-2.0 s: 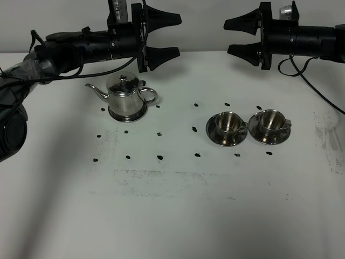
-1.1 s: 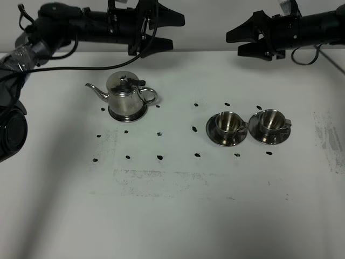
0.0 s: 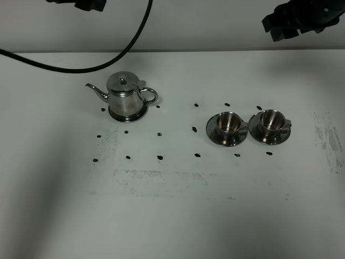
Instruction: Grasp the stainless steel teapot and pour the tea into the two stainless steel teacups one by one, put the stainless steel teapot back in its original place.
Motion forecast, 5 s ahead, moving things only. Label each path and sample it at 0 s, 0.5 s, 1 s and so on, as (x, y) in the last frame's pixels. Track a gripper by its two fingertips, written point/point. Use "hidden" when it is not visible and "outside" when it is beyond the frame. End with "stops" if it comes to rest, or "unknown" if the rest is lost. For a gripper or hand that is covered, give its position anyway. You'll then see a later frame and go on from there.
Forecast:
left gripper: outside outside (56, 22)/(41, 18) (62, 36)/(48, 31) (87, 45)/(74, 40) (109, 34)/(96, 31) (118, 24)/(105, 22) (137, 26)/(126, 19) (168, 20)/(155, 20) (188, 33)/(171, 36) (192, 52)/(171, 54)

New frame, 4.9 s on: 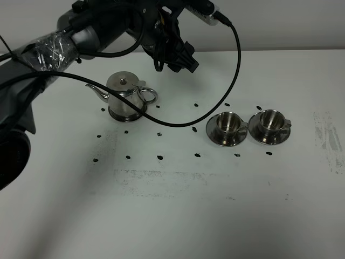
left gripper: (192, 48)/(174, 50) (189, 66)/(164, 69) (178, 79)/(152, 83) (170, 89)/(146, 95) (165, 98)/(142, 105) (172, 105)/(149, 113) (179, 112)/(157, 119) (182, 117)/(163, 123) (175, 119)/(156, 124) (161, 120)/(141, 122) (146, 120)/(126, 121)

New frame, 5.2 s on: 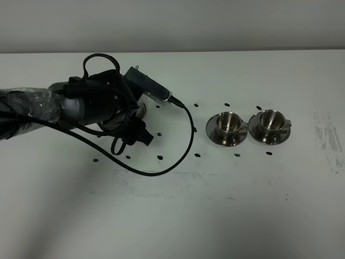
left gripper: (139, 120)/(119, 120) (131, 115)/(112, 114) (122, 111)/(104, 109) (117, 111)/(99, 108) (112, 107)/(93, 104) (106, 91)/(86, 91) (115, 104)/(95, 101) (114, 108)/(96, 101) (116, 108)/(99, 101) stops

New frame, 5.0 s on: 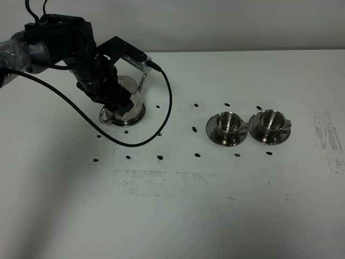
stainless steel teapot: (125, 99) (125, 99) (128, 97) (128, 88) (136, 71) (178, 64) (206, 62) (218, 67) (227, 73) (231, 76) (236, 80)
left gripper: (118, 110)/(100, 103) (116, 109)/(102, 105) (112, 109)/(108, 107) (111, 102)/(106, 100) (118, 87)/(114, 85) (157, 79)/(154, 77) (183, 72)/(181, 68) (194, 68)/(193, 64) (204, 68)/(204, 64) (210, 66)/(211, 62) (218, 67)/(219, 63)

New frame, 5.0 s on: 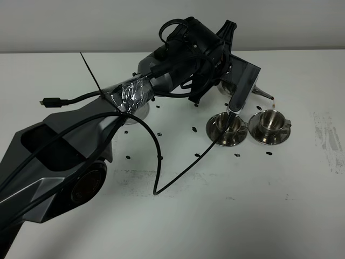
stainless steel teapot: (236, 79) (239, 82) (239, 80) (239, 80) (239, 79) (241, 82) (241, 80) (242, 79) (243, 80) (242, 83) (245, 78)
left gripper: (217, 67)/(218, 63) (222, 67)/(224, 64) (223, 66)/(225, 62) (224, 64)/(226, 60) (225, 64)/(227, 60) (229, 66)/(230, 62) (230, 64)/(232, 60) (231, 63)/(233, 59) (229, 65)/(230, 61) (224, 71)/(225, 67) (223, 74)/(224, 70)

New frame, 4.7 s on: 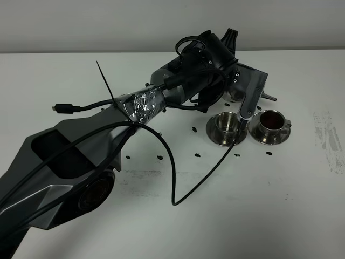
stainless steel teapot: (240, 84) (249, 73) (258, 114) (263, 138) (267, 160) (255, 134) (226, 99) (206, 96) (186, 92) stops
left gripper: (221, 74)/(222, 70) (225, 74)/(225, 70) (233, 115)/(232, 110) (237, 139)/(236, 135) (242, 161)/(241, 156) (229, 135)/(228, 130) (201, 100)/(201, 95) (183, 92)/(183, 87) (165, 84)/(166, 79) (170, 81)/(171, 77) (173, 78)/(174, 75)

